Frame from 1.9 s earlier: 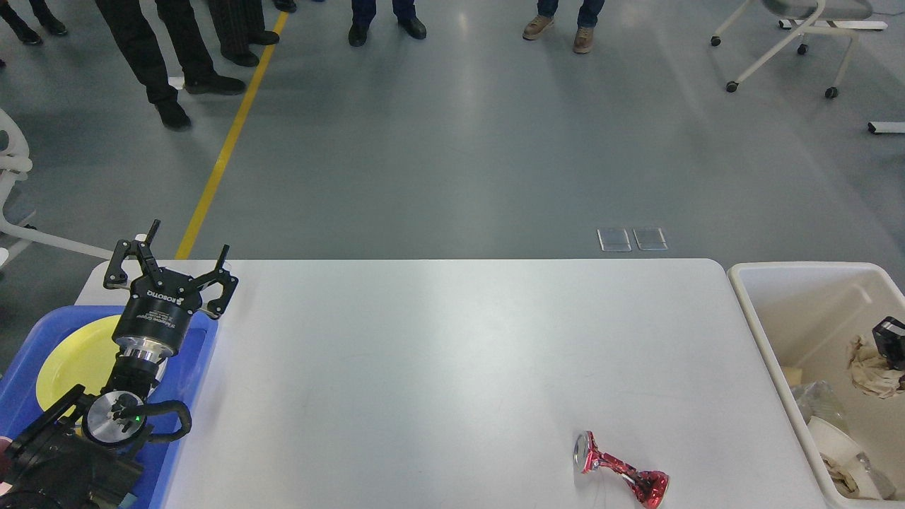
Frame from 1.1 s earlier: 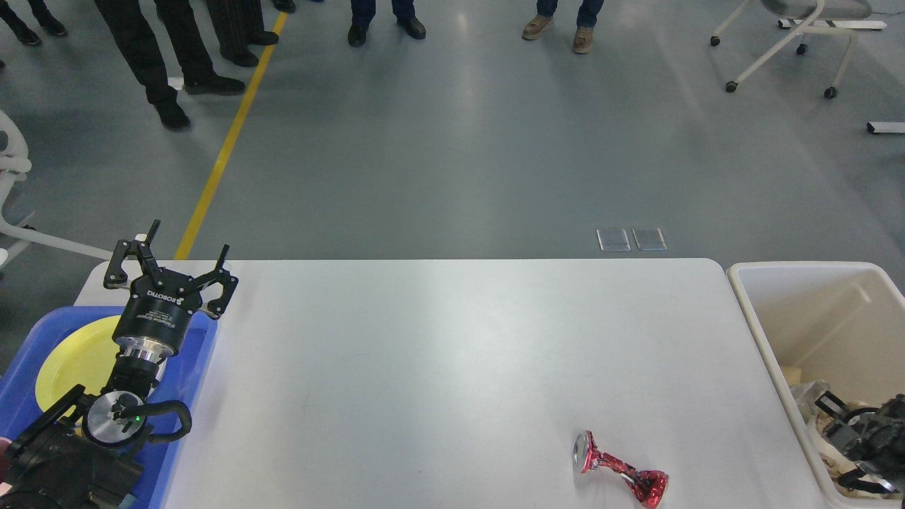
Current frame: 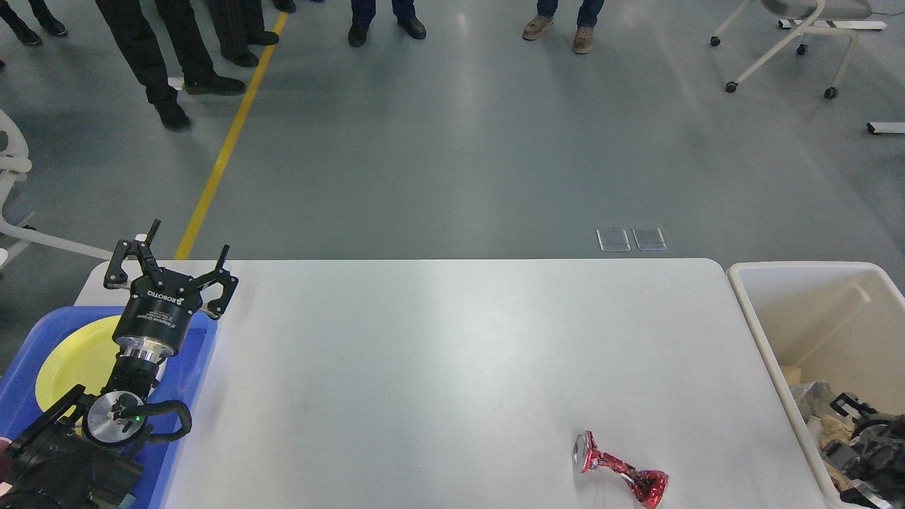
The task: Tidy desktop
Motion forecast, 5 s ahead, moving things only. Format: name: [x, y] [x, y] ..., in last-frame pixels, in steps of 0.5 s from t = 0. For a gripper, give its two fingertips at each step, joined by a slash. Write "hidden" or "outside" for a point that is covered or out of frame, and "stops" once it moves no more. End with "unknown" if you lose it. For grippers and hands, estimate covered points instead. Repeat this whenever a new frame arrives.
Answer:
crumpled brown paper: [844, 447] [861, 472] stops
robot's right gripper: [864, 399]/outside [869, 384]/outside [839, 316]/outside [744, 276]/[821, 284] [663, 280]/[747, 282] [647, 280]/[731, 282] [644, 273]/[725, 294] [641, 288]/[712, 348] [684, 309]/[721, 386] [671, 331]/[692, 401] [615, 385]/[618, 447]

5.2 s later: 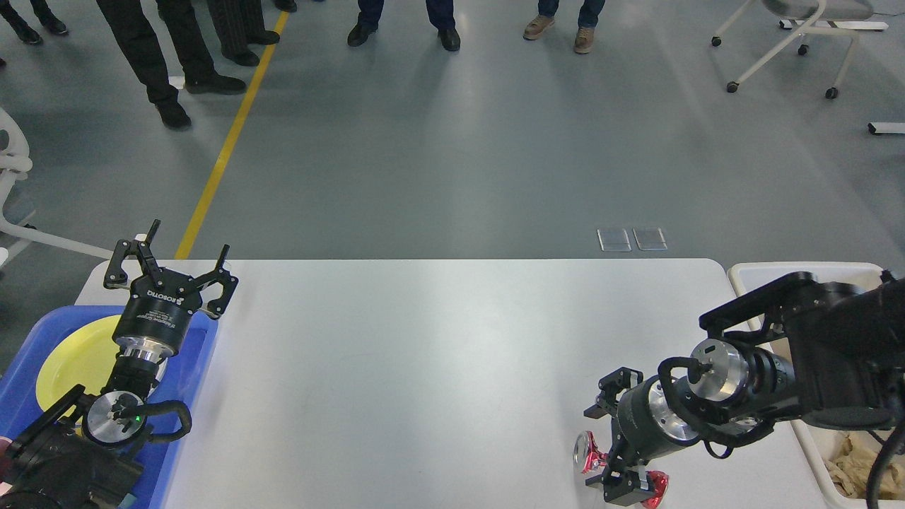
crushed red can: [621, 469] [621, 469] [621, 469] [620, 471] [619, 473] [620, 470] [631, 440] [651, 386] [671, 363] [738, 333] [845, 323]
robot's right gripper: [594, 416]/[596, 478] [620, 443]/[621, 499] [619, 446]/[619, 496] [618, 458]/[618, 490] [616, 472]/[616, 472] [615, 473]/[615, 473] [630, 447]/[630, 447] [652, 386]/[652, 386] [655, 363]/[655, 363] [711, 326]/[711, 326] [870, 304]/[870, 304]

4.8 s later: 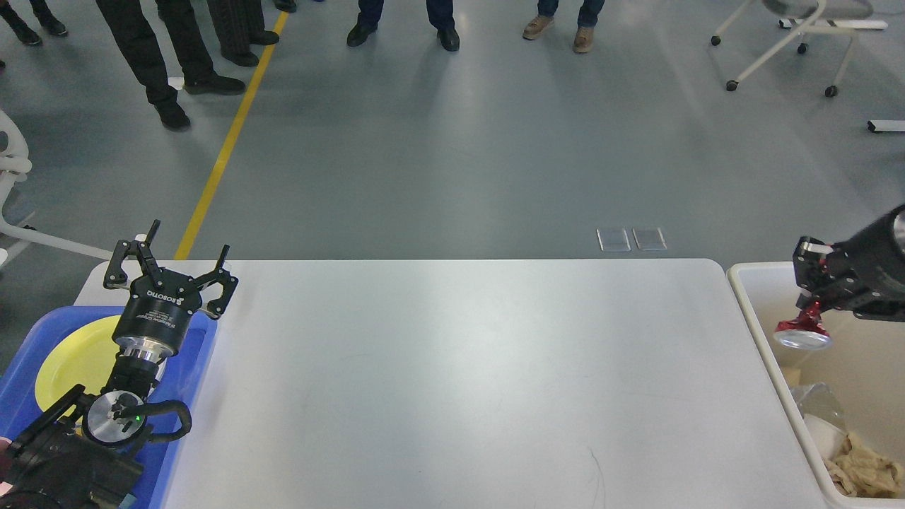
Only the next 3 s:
crushed red can: [812, 307] [896, 346] [895, 392] [871, 407] [860, 420] [830, 410] [823, 407]
robot's right gripper: [812, 299]/[812, 299] [904, 329]/[904, 329] outside [878, 416]/[878, 416] [848, 397]/outside [846, 379]/[902, 421] [875, 256]/[868, 310]

